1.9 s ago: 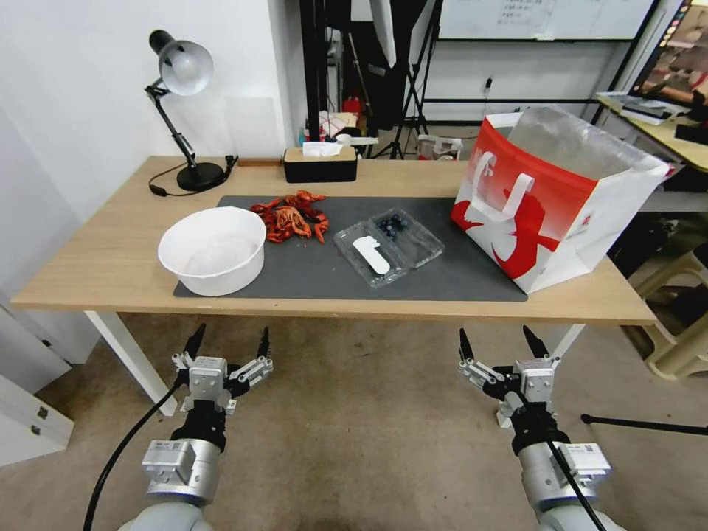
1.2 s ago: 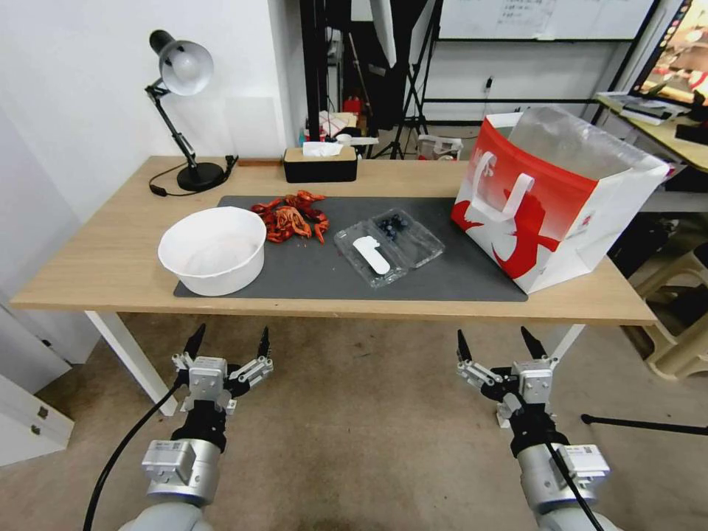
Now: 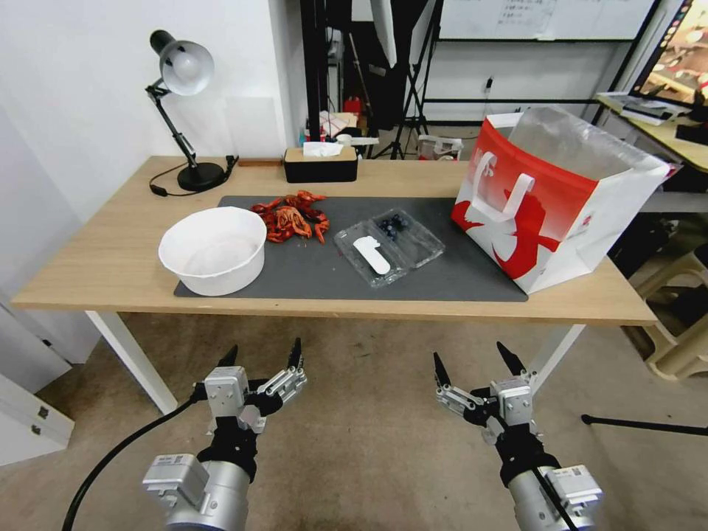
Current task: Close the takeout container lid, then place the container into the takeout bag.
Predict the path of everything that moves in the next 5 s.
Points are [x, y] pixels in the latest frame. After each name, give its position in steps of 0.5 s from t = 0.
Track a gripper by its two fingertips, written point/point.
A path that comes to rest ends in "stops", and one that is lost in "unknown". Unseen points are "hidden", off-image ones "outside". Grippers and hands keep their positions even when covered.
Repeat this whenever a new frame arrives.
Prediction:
robot's right gripper: [497, 342]/[437, 353] [501, 327]/[443, 335] [488, 266]/[440, 275] [465, 245]/[423, 254] [464, 230]/[422, 239] [457, 234]/[417, 243] [462, 232]/[422, 240] [465, 235]/[425, 243] [464, 235]/[425, 244] [474, 237]/[433, 245] [482, 241]/[440, 249]

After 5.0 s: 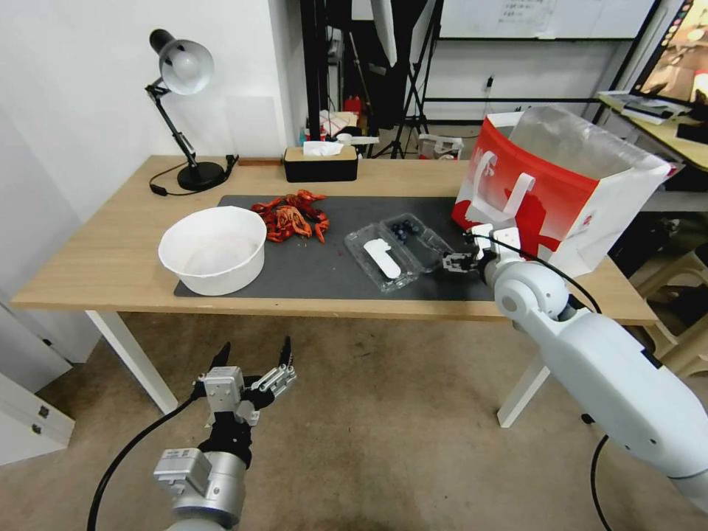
clear plastic takeout container: [399, 251] [404, 249] [412, 242] stops
robot's left gripper: [230, 345]/[287, 339] [232, 344]/[289, 339] [233, 344]/[289, 338] [232, 343]/[289, 338] [232, 342]/[289, 336] [238, 340]/[294, 336] [238, 341]/[294, 336] [243, 338]/[297, 328] [302, 307]/[337, 287] [358, 285]/[387, 256] [384, 274]/[417, 245]
robot's right gripper: [482, 241]/[440, 249] [489, 251]/[446, 259] [485, 255]/[441, 264] [487, 243]/[443, 250] [508, 234]/[456, 235] [552, 293]/[491, 297] [546, 334]/[488, 337] [522, 334]/[467, 340] [522, 336]/[466, 342] [517, 343]/[461, 348] [512, 347]/[457, 351]

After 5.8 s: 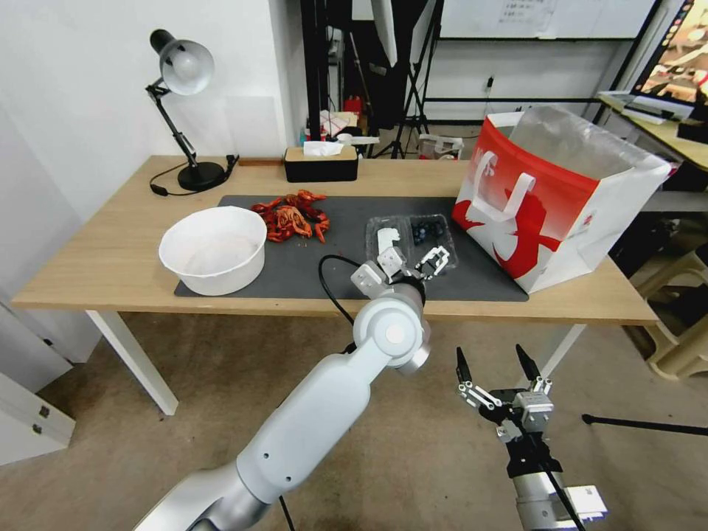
clear plastic takeout container: [412, 244] [412, 244] [412, 244] [411, 244] [410, 244] [411, 242] [414, 239] [422, 236] [433, 236] stops
robot's left gripper: [409, 278]/[442, 248] [408, 275]/[441, 245] [404, 277]/[435, 248] [401, 275]/[432, 246] [393, 274]/[422, 243] [390, 267]/[416, 235] [395, 256]/[424, 227] [401, 242]/[440, 226] [417, 236]/[460, 228] [440, 238]/[484, 230] [453, 241]/[490, 219]

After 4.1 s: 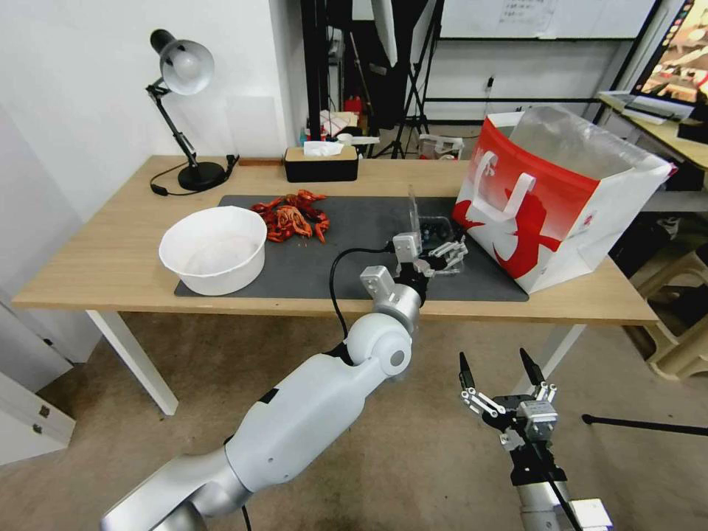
robot's left gripper: [418, 235]/[462, 227] [446, 238]/[489, 228] [454, 241]/[490, 217] [447, 251]/[470, 235] [452, 252]/[454, 251] [452, 252]/[452, 252] [449, 252]/[450, 252] [444, 252]/[444, 252] [439, 251]/[439, 251] [441, 251]/[441, 251] [448, 253]/[448, 252]
robot's right gripper: [518, 349]/[462, 353] [522, 349]/[465, 353] [523, 349]/[466, 353] [529, 343]/[471, 346] [556, 303]/[501, 300] [540, 258]/[516, 231] [509, 256]/[487, 229] [490, 254]/[462, 229] [479, 244]/[447, 226] [484, 237]/[452, 220] [487, 239]/[455, 223]

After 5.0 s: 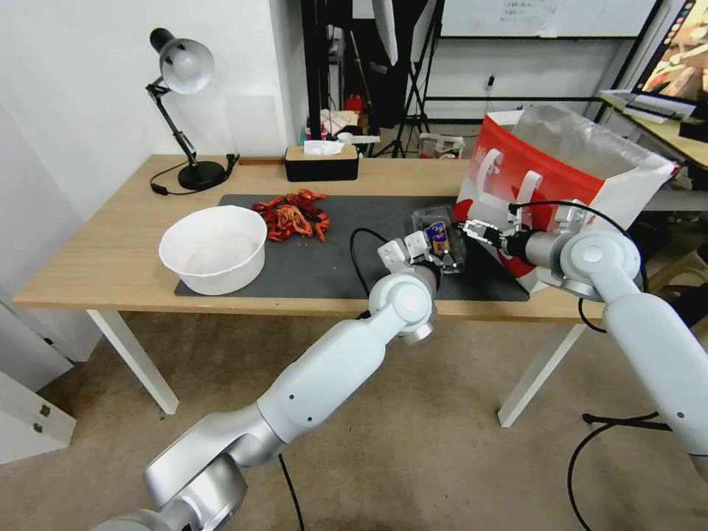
clear plastic takeout container: [438, 240] [438, 241] [438, 241] [438, 241] [437, 240] [437, 241] [437, 241] [438, 241] [438, 241] [430, 239] [421, 237]
robot's left gripper: [448, 253]/[448, 252] [461, 254]/[461, 254] [456, 254]/[457, 254] [455, 253]/[455, 253] [455, 253]/[455, 253] [451, 251]/[451, 251] [452, 251]/[452, 251] [451, 250]/[451, 250] [445, 246]/[445, 246] [402, 232]/[403, 232] [355, 222]/[372, 218]
robot's right gripper: [487, 239]/[455, 223] [486, 243]/[456, 226] [471, 243]/[442, 227] [464, 242]/[435, 226] [458, 244]/[429, 228] [453, 246]/[423, 231] [449, 244]/[423, 231] [443, 242]/[434, 237] [441, 237]/[441, 237] [439, 238]/[439, 238] [430, 235]/[429, 235]

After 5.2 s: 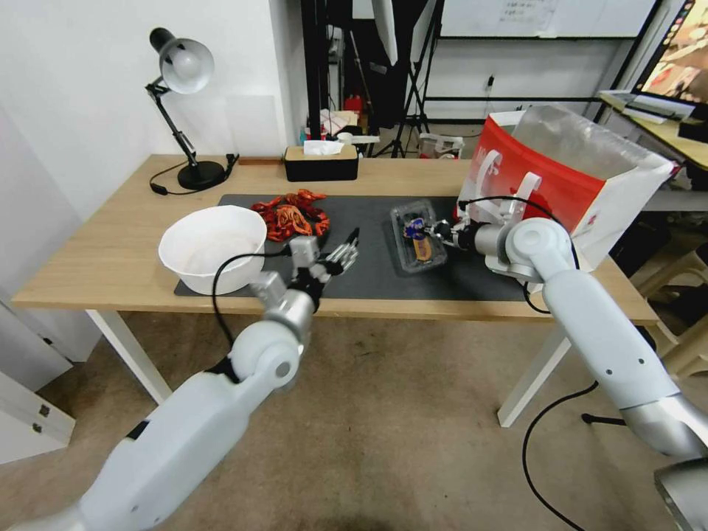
clear plastic takeout container: [418, 237] [407, 229] [435, 188] [490, 124] [544, 60] hidden hidden hidden hidden hidden hidden
robot's left gripper: [329, 233]/[357, 230] [270, 259]/[316, 265] [240, 302]/[290, 304] [234, 314]/[284, 314] [241, 322]/[291, 321] [243, 325]/[293, 323] [243, 326]/[293, 324] [240, 323]/[290, 321] [240, 328]/[290, 324] [229, 333]/[280, 327] [230, 335]/[281, 329]
robot's right gripper: [422, 229]/[422, 229] [410, 216]/[410, 216] [409, 212]/[409, 212] [425, 166]/[425, 166] [553, 41]/[553, 41] [603, 59]/[602, 59] [603, 90]/[587, 91] [603, 92]/[553, 94] [588, 130]/[527, 136] [567, 182]/[508, 188] [557, 279]/[499, 280]

